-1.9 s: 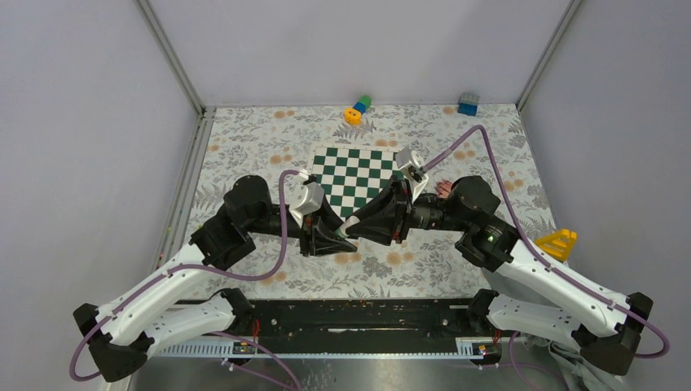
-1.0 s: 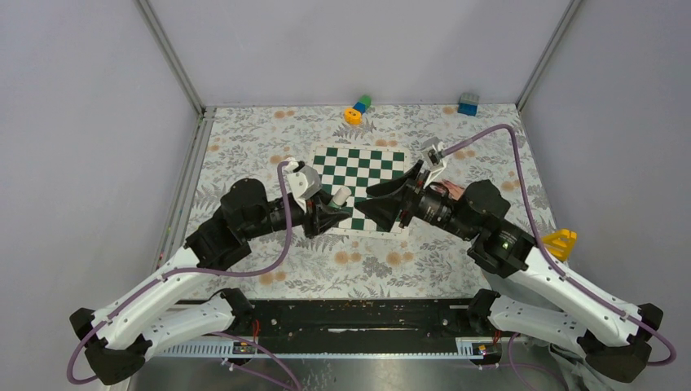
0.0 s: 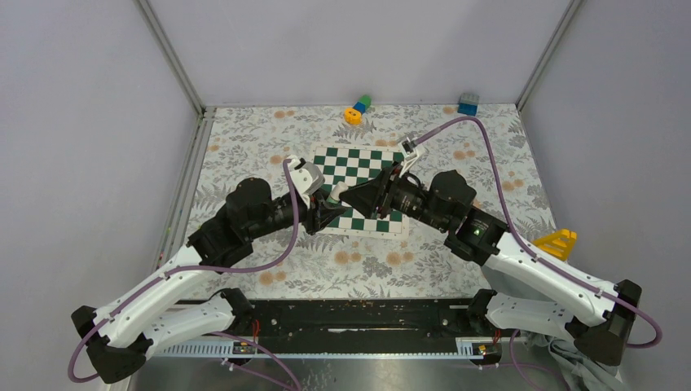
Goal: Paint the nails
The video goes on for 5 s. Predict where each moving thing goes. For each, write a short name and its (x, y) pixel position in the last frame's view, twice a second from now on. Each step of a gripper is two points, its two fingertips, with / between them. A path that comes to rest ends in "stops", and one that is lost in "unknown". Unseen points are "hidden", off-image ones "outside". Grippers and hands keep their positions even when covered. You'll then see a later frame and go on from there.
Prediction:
green nail polish bottle: (331, 201) (332, 201) (333, 202) (333, 202) (336, 207) (340, 226) stops
white nail polish brush cap: (339, 190) (338, 191) (338, 192) hidden (342, 195) (351, 212) (360, 214) (366, 210) (364, 210) stops
robot's left gripper: (343, 201)/(347, 207) (344, 201)/(348, 208) (344, 201)/(348, 208) (344, 202)/(348, 208) (350, 208)/(353, 215) (360, 233)/(359, 242) (360, 240)/(358, 249) (359, 240)/(358, 249) (359, 239)/(358, 248) stops
robot's right gripper: (340, 193)/(348, 188) (337, 190)/(344, 186) (333, 190)/(340, 186) (330, 191)/(337, 187) (334, 195)/(338, 191) (340, 221)/(341, 213) (350, 219)/(350, 210) stops

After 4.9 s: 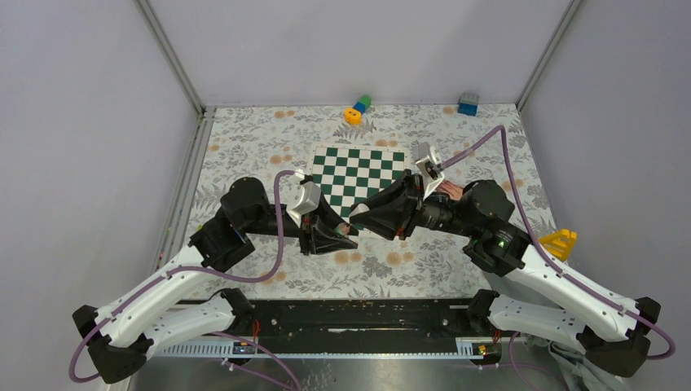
green nail polish bottle: (340, 230) (340, 230) (338, 227) (328, 213) (305, 187) (295, 179) (290, 173) (286, 170) stops
white nail polish brush cap: (360, 211) (360, 211) (366, 208) (389, 199) hidden hidden hidden hidden hidden hidden hidden
robot's left gripper: (359, 235)/(358, 244) (358, 234)/(358, 244) (356, 231)/(356, 240) (348, 215)/(349, 223) (313, 185)/(318, 190) (301, 178)/(307, 182) (296, 174)/(302, 177) stops
robot's right gripper: (350, 216)/(351, 207) (350, 216)/(351, 208) (352, 215)/(354, 207) (388, 196)/(395, 191) (420, 178)/(428, 177) (426, 174)/(434, 175) (432, 169)/(439, 171) (435, 169)/(442, 171) (441, 166)/(447, 169) (439, 166)/(445, 169) (445, 170)/(451, 174)

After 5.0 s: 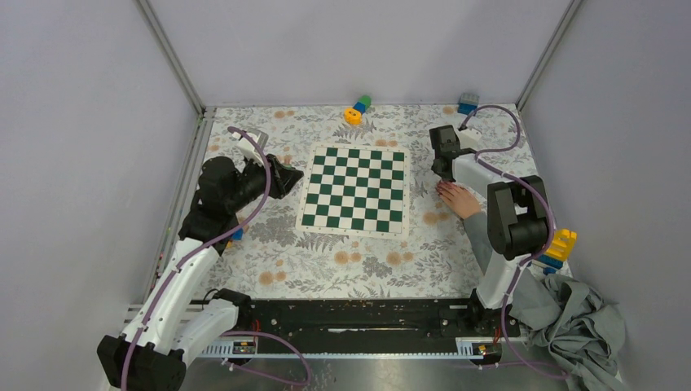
robot's right gripper: (445, 170)/(452, 174) (442, 173)/(448, 177) (441, 162)/(447, 166) (467, 182)/(470, 188) (468, 175)/(469, 181) (465, 182)/(466, 188) (462, 182)/(462, 188) (458, 185)/(459, 192) (463, 172)/(464, 178) (460, 179)/(461, 185) (457, 183)/(457, 189)

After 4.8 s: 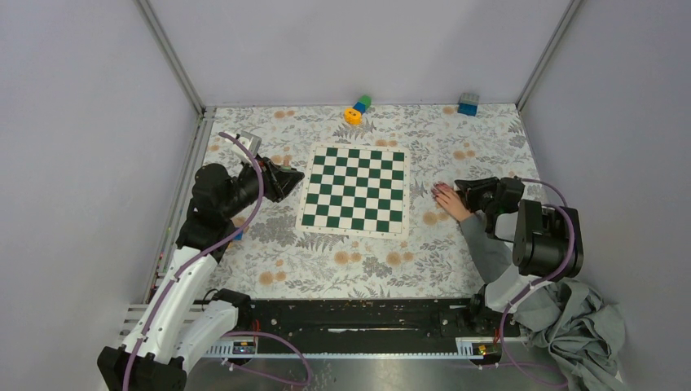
robot's right gripper: (457, 182)/(458, 187) (455, 187)/(456, 193) (458, 174)/(459, 180) (454, 180)/(456, 186) (450, 185)/(452, 191) (443, 187)/(446, 192) (437, 172)/(443, 176) (434, 175)/(440, 179) stops

